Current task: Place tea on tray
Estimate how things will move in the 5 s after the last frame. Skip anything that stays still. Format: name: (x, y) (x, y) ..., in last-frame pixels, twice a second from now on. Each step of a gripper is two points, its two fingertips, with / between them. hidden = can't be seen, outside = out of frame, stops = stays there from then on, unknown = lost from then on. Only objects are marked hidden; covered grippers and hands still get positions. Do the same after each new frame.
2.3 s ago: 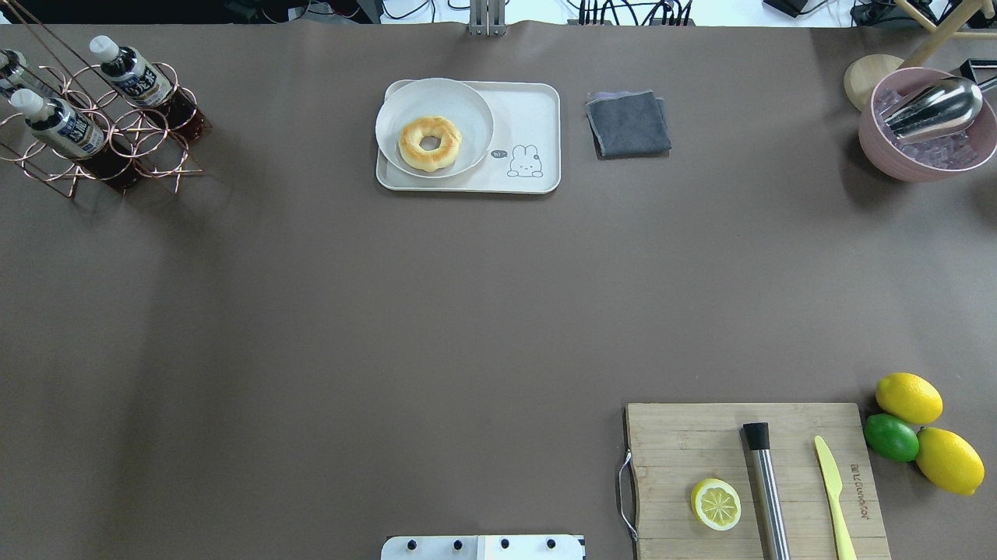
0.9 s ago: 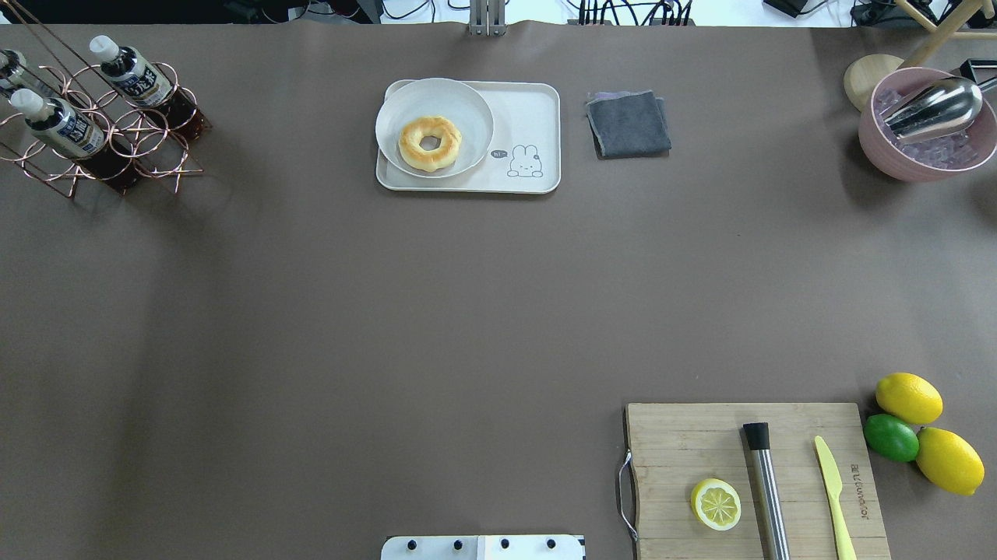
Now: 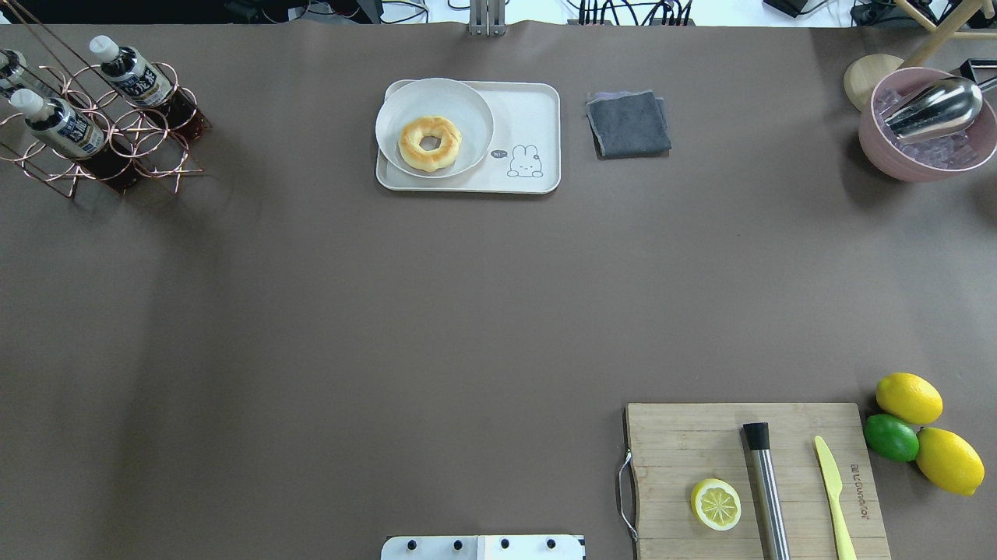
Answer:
robot's left gripper: outside outside outside outside/(36, 140) outside/(58, 129) (0, 110)/(58, 125) (0, 106)/(54, 119) outside/(55, 102) outside/(51, 109) outside/(49, 113) (16, 105)/(42, 111)

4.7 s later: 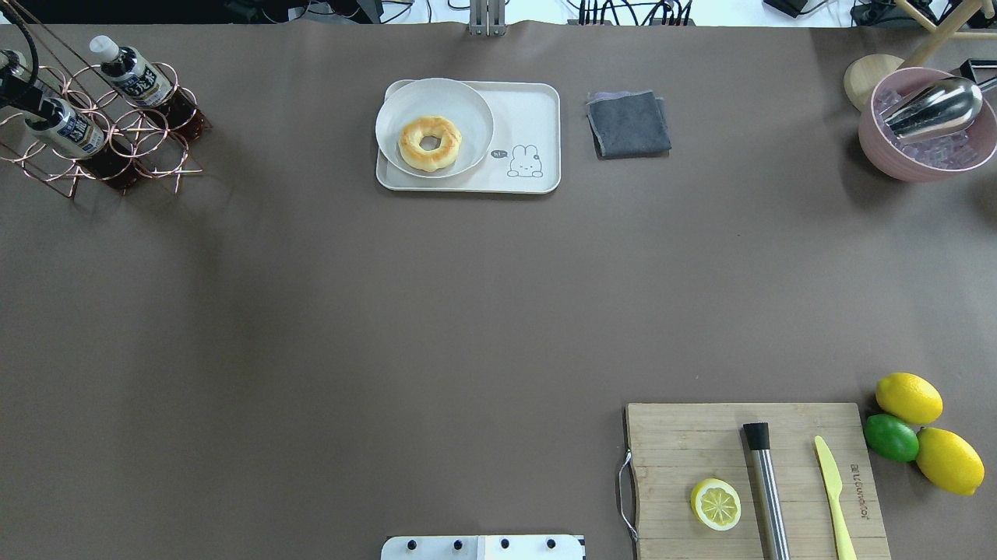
dark tea bottle with white cap: (79, 142) (79, 136) (58, 104) (35, 77) (69, 95) (194, 169) (324, 219) (420, 245) (469, 260) (477, 279) (484, 294)
robot's left gripper: outside/(48, 114) (20, 103)/(41, 107) outside/(3, 57) outside outside (126, 129)/(154, 131) (292, 200)/(320, 199) (393, 201)/(420, 199) (448, 239)/(474, 239) (465, 269)/(491, 269) (467, 284)/(492, 284)

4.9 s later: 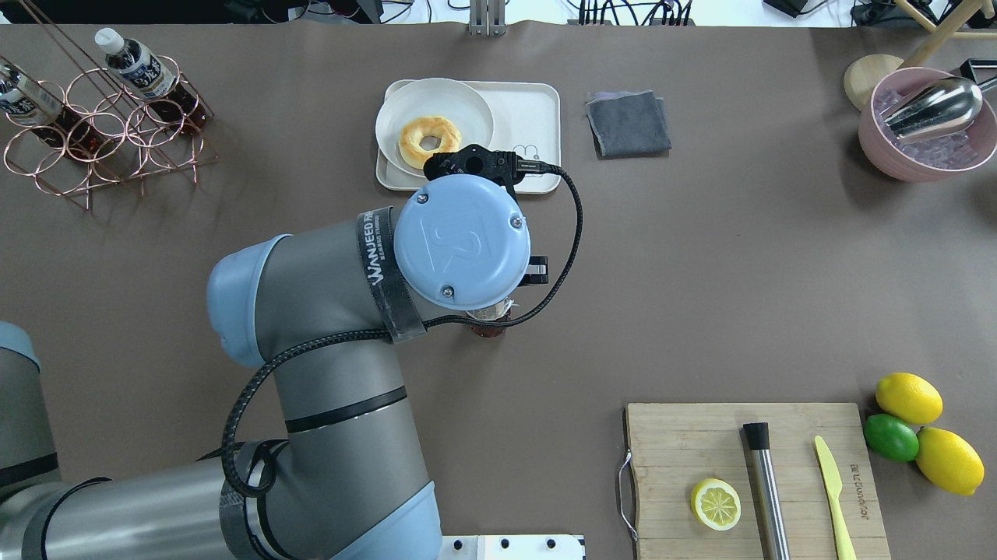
robot's left gripper: (467, 282)/(492, 282) (461, 284)/(488, 284) (443, 279)/(513, 279) (363, 216)/(440, 222) (163, 168)/(240, 190) (18, 173)/(94, 201) outside outside outside outside outside
robot's right gripper: outside outside outside outside outside outside (853, 183)/(918, 189) (744, 199)/(810, 208) (663, 227)/(731, 237) (557, 260)/(631, 271) (477, 266)/(552, 272)

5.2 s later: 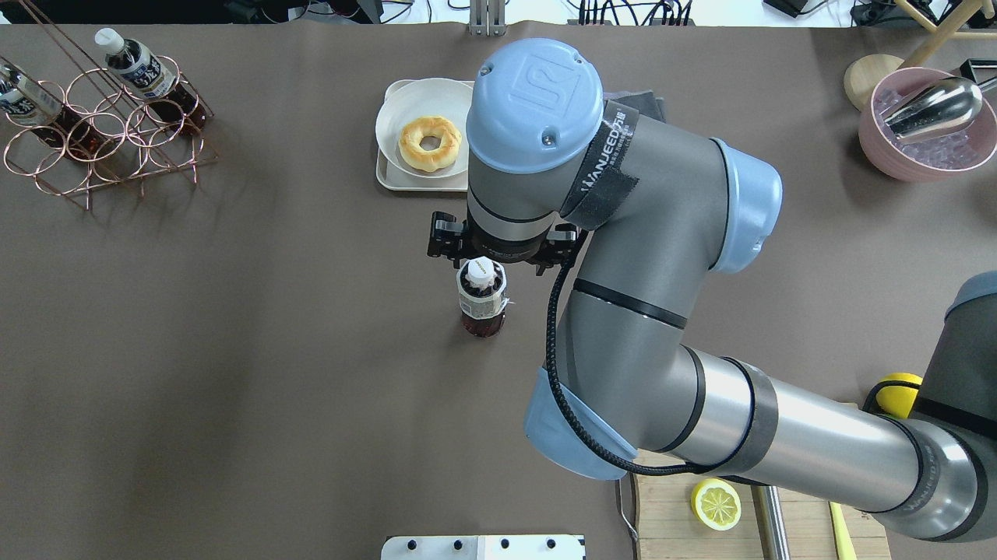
dark tea bottle with white cap: (483, 297) (483, 297) (483, 297) (483, 297) (483, 297) (488, 288) (512, 239) (547, 159) (546, 131) (534, 88) (522, 96)
robot's right gripper: (459, 263)/(534, 269) (450, 262)/(526, 269) (451, 262)/(527, 268) (452, 260)/(525, 265) (460, 268)/(510, 270) (472, 266)/(497, 268) (504, 205)/(531, 207) (537, 102)/(562, 105) (550, 38)/(573, 41) (520, 37)/(542, 41) (509, 51)/(531, 54)

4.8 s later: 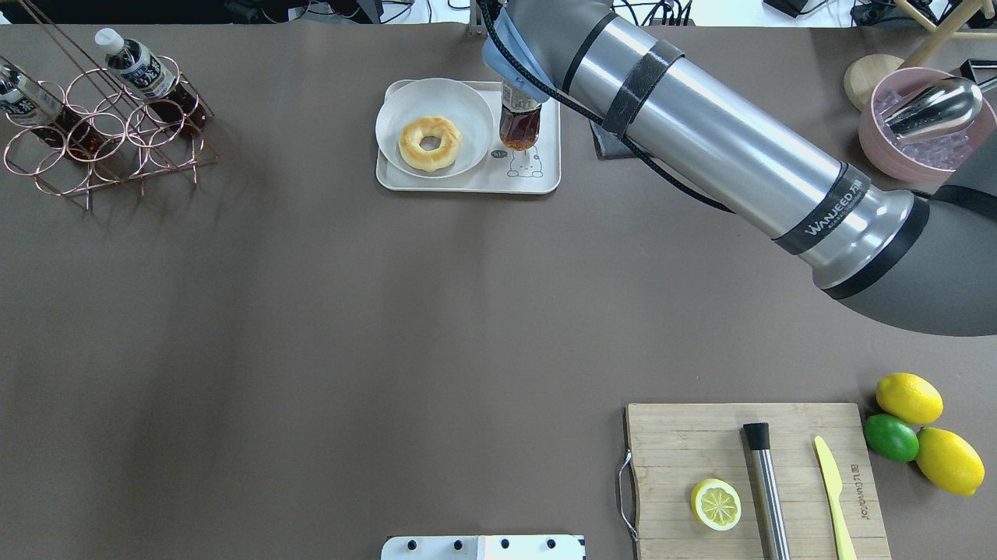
robot's right gripper: (509, 50)/(531, 54) (516, 51)/(538, 53) (521, 51)/(543, 53) (515, 48)/(554, 52) (526, 36)/(589, 45) (596, 52)/(672, 57) (783, 97)/(860, 83) outside outside outside outside

